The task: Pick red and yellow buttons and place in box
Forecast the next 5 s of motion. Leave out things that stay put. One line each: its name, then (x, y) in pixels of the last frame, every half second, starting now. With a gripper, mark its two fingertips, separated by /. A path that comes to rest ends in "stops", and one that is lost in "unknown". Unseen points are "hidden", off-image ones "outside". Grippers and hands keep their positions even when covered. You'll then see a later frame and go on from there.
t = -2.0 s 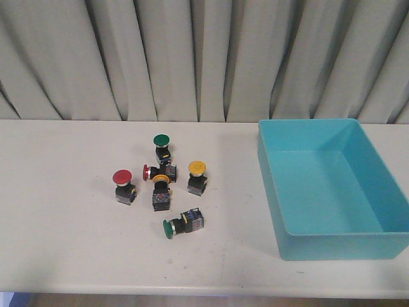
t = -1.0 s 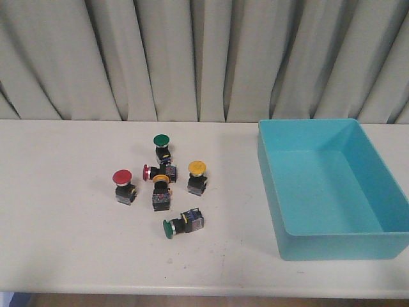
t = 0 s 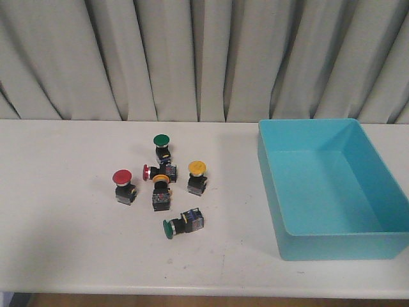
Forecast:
red push button: (125, 187) (125, 187) (125, 187) (125, 187) (125, 187) (124, 187) (126, 189) (142, 169) (168, 133) (185, 111) (188, 104)
robot's left gripper: outside outside/(1, 106) (90, 134)/(115, 137) (105, 171)/(128, 173) (109, 182)/(131, 185) (111, 177)/(130, 178) (116, 178)/(129, 179) (128, 165)/(141, 164) (148, 115)/(157, 109) (156, 95)/(160, 86) (157, 88)/(160, 77)
robot's right gripper: outside outside outside outside outside outside outside outside (237, 138)/(270, 109) (203, 140)/(237, 98) (169, 135)/(199, 95)

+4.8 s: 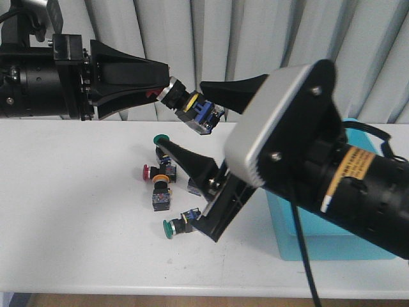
red push button: (187, 106) (189, 100) (190, 96) (189, 97) (243, 55) (296, 13) (304, 133) (307, 184) (308, 186) stops
robot's left gripper: (157, 89)/(161, 78) (157, 88)/(161, 77) (158, 84)/(160, 72) (157, 87)/(161, 76) (152, 92)/(161, 79) (149, 100)/(160, 91) (139, 121)/(153, 120) (136, 125)/(151, 126) (135, 124)/(151, 124) (115, 130)/(134, 138) (129, 130)/(147, 134)
robot's right gripper: (176, 136)/(206, 96) (197, 123)/(225, 89) (205, 115)/(222, 95) (205, 117)/(221, 98) (211, 108)/(226, 89) (305, 44)/(324, 29) (324, 152)/(338, 149) (310, 198)/(322, 196) (305, 178)/(334, 174) (353, 96)/(394, 89) (384, 125)/outside

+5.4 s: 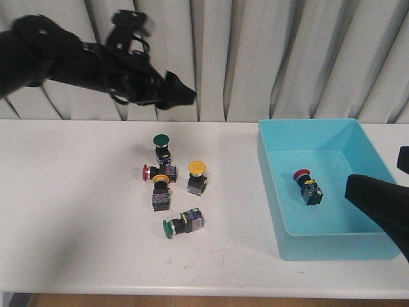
yellow push button: (197, 178) (197, 178) (197, 178) (197, 178) (197, 178) (200, 173) (209, 153) (217, 106) (230, 87) (242, 68) (250, 58)
robot's left gripper: (172, 94)/(189, 100) (187, 139)/(203, 147) (188, 152)/(203, 160) (189, 162)/(205, 170) (190, 168)/(204, 174) (192, 169)/(203, 173) (201, 144)/(212, 147) (199, 78)/(210, 78) (209, 64)/(219, 58) (218, 43)/(227, 32) (226, 23)/(234, 7)
robot's right gripper: (360, 187)/(398, 167) (361, 182)/(399, 164) (361, 182)/(399, 164) (360, 182)/(399, 164) (360, 183)/(399, 164) (360, 182)/(399, 164) (344, 171)/(380, 143) (300, 146)/(327, 100) (285, 95)/(309, 50) (275, 94)/(297, 52) (268, 95)/(288, 56)

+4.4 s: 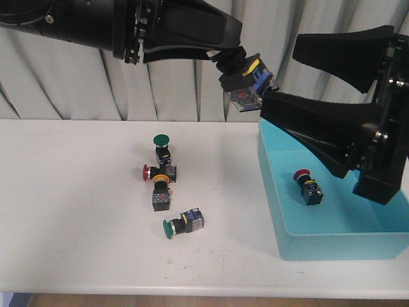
yellow push button: (240, 70) (248, 60) (256, 51) (257, 47) (259, 43) (265, 36) (306, 21) (343, 87) (333, 154) (328, 181) (330, 184)
robot's left gripper: (215, 47)/(225, 39) (226, 23)/(234, 7) (226, 25)/(234, 9) (226, 28)/(234, 12) (225, 28)/(233, 13) (216, 38)/(229, 24) (207, 51)/(224, 42) (166, 90)/(185, 99) (161, 95)/(180, 104) (161, 95)/(180, 104) (159, 96)/(176, 106)
robot's right gripper: (275, 97)/(296, 55) (270, 93)/(290, 55) (233, 102)/(256, 60) (241, 65)/(264, 31) (243, 62)/(256, 42) (243, 63)/(255, 45) (308, 10)/outside (326, 105)/(342, 101) (320, 167)/(333, 168) (318, 183)/(331, 184) (308, 156)/(331, 156)

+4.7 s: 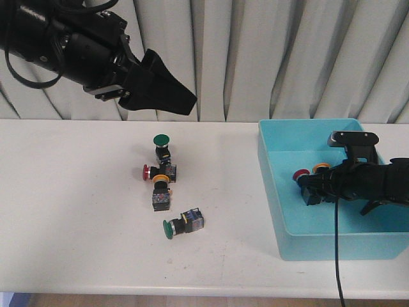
yellow push button: (328, 182) (331, 185) (335, 189) (337, 191) stops
robot's left gripper: (161, 95)/(180, 104) (146, 101)/(160, 109) (132, 155)/(132, 155) (79, 242)/(79, 242) (66, 243)/(66, 243) (65, 244)/(65, 244) (13, 267)/(13, 267) outside outside outside outside
robot's right gripper: (314, 181)/(334, 182) (303, 114)/(323, 114) (267, 86)/(267, 86) (301, 201)/(301, 201) (314, 214)/(314, 214) stops

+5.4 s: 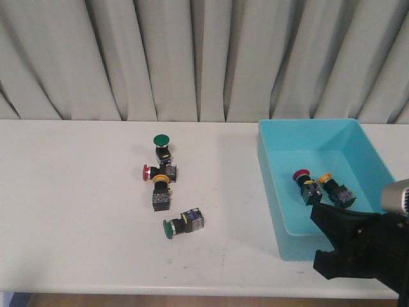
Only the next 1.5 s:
robot's right gripper: (315, 215)/(315, 215) (324, 219)/(324, 219) (394, 241)/(394, 241) outside

